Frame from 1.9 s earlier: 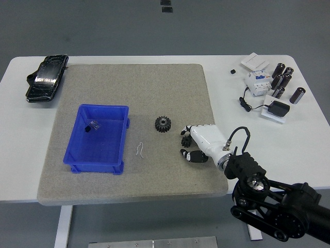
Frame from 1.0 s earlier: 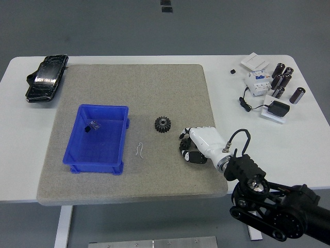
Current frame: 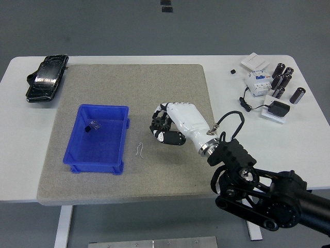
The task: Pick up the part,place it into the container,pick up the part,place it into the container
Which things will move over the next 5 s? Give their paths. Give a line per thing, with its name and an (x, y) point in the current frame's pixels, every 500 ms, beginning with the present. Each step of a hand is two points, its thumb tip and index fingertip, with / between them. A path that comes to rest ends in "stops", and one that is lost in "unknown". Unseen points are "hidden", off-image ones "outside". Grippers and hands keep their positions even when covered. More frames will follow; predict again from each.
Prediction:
small black gear: (157, 125) (109, 136) (84, 150) (76, 159) stops
large black gear: (163, 124) (163, 124) (163, 124) (163, 124) hidden (163, 124) (163, 124) (163, 126) (144, 123) (119, 121) (136, 127)
white and black robot hand: (154, 132)/(154, 117) (107, 145)/(104, 128) (91, 145)/(88, 120) (105, 136)/(104, 108) (136, 129)/(136, 108) (153, 133)/(153, 115) (155, 135)/(155, 117) (157, 134)/(156, 120) (139, 129)/(138, 118) (112, 127)/(109, 118) (137, 128)/(130, 107)

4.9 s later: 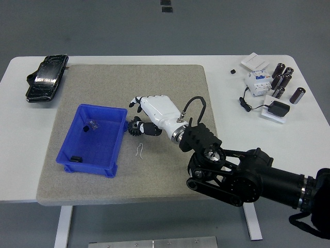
large black gear: (136, 127) (136, 127) (136, 127) (136, 127) (136, 128) (136, 129) (134, 132) (133, 134) stops
white and black robot hand: (137, 123)/(130, 106) (139, 146)/(130, 114) (136, 138)/(131, 107) (138, 143)/(140, 114) (130, 147)/(139, 119) (135, 144)/(139, 119) (136, 140)/(139, 122) (135, 133)/(136, 121) (124, 115)/(127, 102) (126, 118)/(129, 97) (131, 122)/(133, 99)

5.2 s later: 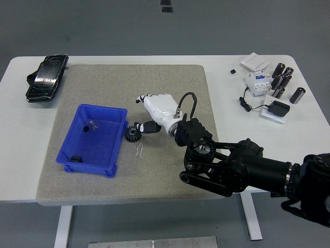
large black gear: (133, 134) (133, 134) (133, 134) (151, 131) (161, 130) (161, 130) (161, 130) (161, 130) (153, 128) (136, 119) (107, 133)
white and black robot hand: (135, 124)/(136, 102) (130, 124)/(133, 101) (135, 118)/(138, 95) (139, 112)/(143, 86) (156, 95)/(162, 69) (156, 124)/(159, 99) (155, 138)/(157, 114) (155, 141)/(157, 119) (149, 138)/(149, 119) (131, 129)/(130, 111) (104, 145)/(100, 123)
human hand on the left: outside outside (8, 40)/(6, 45) (34, 20)/(29, 22) (38, 14)/(34, 16) (28, 11)/(24, 12) outside outside outside outside outside
human hand on the right: outside outside (130, 107)/(131, 117) (141, 132)/(158, 136) (103, 104)/(103, 117) (57, 74)/(59, 85) (1, 28)/(1, 35) outside outside outside outside

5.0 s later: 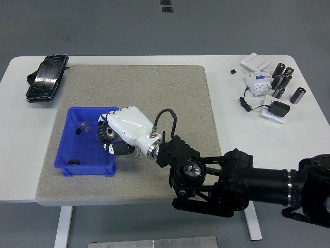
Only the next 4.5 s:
large black gear: (107, 133) (111, 134) (81, 153) (75, 157) stops
white and black robot hand: (104, 145)/(100, 123) (109, 147)/(102, 125) (103, 139)/(98, 121) (115, 104)/(115, 88) (170, 65)/(174, 49) (235, 57)/(242, 47) (244, 63)/(250, 53) (250, 67)/(255, 54) (259, 72)/(265, 53) (262, 70)/(269, 51)

